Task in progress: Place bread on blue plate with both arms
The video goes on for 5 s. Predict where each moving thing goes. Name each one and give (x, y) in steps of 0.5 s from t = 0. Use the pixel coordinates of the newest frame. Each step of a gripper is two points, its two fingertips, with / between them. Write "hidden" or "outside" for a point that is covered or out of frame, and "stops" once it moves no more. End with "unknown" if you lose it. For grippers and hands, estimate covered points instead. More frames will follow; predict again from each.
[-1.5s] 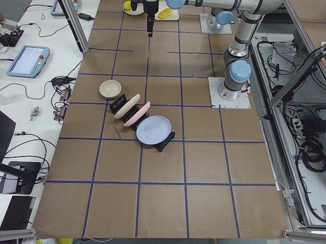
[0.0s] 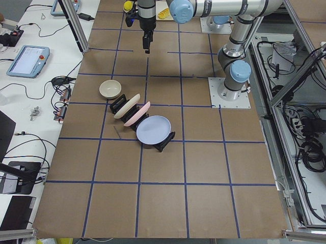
blue plate: (153, 130) (153, 130) (153, 130) (153, 130) (153, 130) (153, 130) (153, 130) (154, 128) (157, 119) (161, 110) (163, 99)
yellow bread: (165, 13) (165, 13) (165, 13) (165, 13) (165, 13) (165, 13) (165, 13) (164, 13) (164, 8) (163, 4) (163, 1)
left gripper: (147, 53)/(147, 52) (148, 82)/(148, 80) (148, 110)/(150, 108) (147, 131)/(149, 129) (144, 146)/(147, 143) (142, 155)/(145, 151) (142, 154)/(145, 151) (143, 151)/(144, 149) (143, 139)/(145, 137) (144, 127)/(146, 125) (144, 112)/(146, 110)
right gripper: (151, 29)/(151, 27) (158, 21)/(157, 19) (165, 13)/(164, 11) (168, 11)/(166, 8) (168, 13)/(165, 10) (168, 15)/(165, 12) (168, 14)/(165, 12) (168, 14)/(166, 12) outside outside outside

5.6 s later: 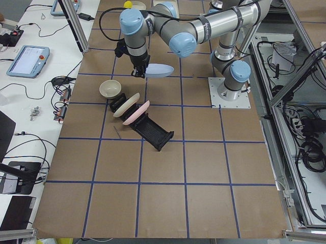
blue plate: (158, 71) (156, 53) (152, 50) (149, 49) (146, 48) stops
yellow bread: hidden hidden hidden hidden (157, 1) (157, 2) (156, 5) hidden hidden hidden (145, 44)
left gripper: (142, 77)/(143, 75) (142, 60)/(143, 58) (139, 56)/(140, 54) (136, 54)/(137, 52) (133, 52)/(135, 50) (132, 53)/(134, 51) (131, 53)/(133, 50) (131, 51)/(133, 49) (135, 47)/(137, 45) (140, 44)/(141, 42) (143, 41)/(144, 40)
right gripper: outside outside outside outside (160, 2)/(158, 0) (160, 2)/(158, 1) (159, 6)/(157, 4) (154, 18)/(152, 15) (151, 28)/(149, 25) (149, 37)/(147, 34) (147, 44)/(145, 42)

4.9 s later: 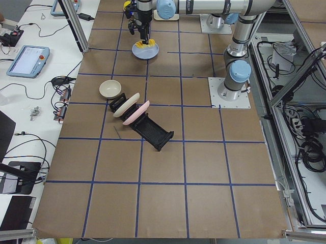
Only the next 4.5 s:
yellow bread: (145, 44) (146, 45) (146, 48) (146, 51) stops
right gripper: (147, 44)/(145, 42) (148, 45)/(146, 43) (148, 46)/(145, 43) (148, 47)/(145, 43) (147, 43)/(145, 40) (147, 39)/(145, 36) (147, 35)/(145, 33) (147, 34)/(146, 32) stops

